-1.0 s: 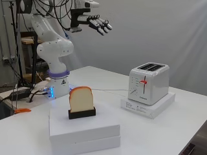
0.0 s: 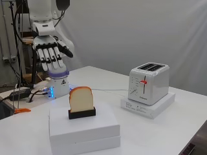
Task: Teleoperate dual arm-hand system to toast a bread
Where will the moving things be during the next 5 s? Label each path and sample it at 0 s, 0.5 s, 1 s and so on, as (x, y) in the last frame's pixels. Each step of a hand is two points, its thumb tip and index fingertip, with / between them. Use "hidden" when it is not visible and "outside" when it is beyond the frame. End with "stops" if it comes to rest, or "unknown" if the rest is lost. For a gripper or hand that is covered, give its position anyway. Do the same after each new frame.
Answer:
slice of bread: (81, 101) (81, 101) (81, 101) (81, 101) (85, 92) (114, 53) (143, 46) (153, 62) (156, 59) (156, 59) (157, 61)
red toaster lever: (143, 82) (143, 82) (143, 82) (143, 82) (143, 82) (143, 82) (143, 82) (146, 82) (151, 82) stops
five-fingered robot hand: (71, 56)/(62, 67) (75, 73)/(71, 87) (79, 87)/(81, 103) (84, 93)/(92, 98) (83, 88)/(88, 92) (109, 48)/(116, 47) (139, 43)/(150, 47) (149, 59)/(159, 64) (153, 56)/(160, 59) (153, 55)/(161, 57) (154, 57)/(163, 59)

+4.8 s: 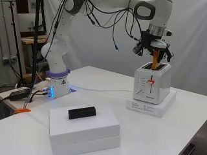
slice of bread: (157, 60) (157, 62) (158, 64) (158, 67) (158, 68) (158, 68) (158, 68) (159, 69) (159, 69) (159, 70) (159, 74)
red toaster lever: (151, 82) (151, 82) (151, 82) (151, 82) (151, 82) (151, 82) hidden hidden hidden hidden (151, 91)
five-fingered robot hand: (154, 56)/(162, 59) (155, 58)/(163, 60) (160, 53)/(169, 56) (165, 47)/(175, 52) (165, 52)/(176, 57) (156, 76)/(169, 84) (154, 82)/(168, 93) (153, 83)/(166, 95) (152, 83)/(162, 96) (151, 85)/(159, 99) (148, 95)/(154, 107)

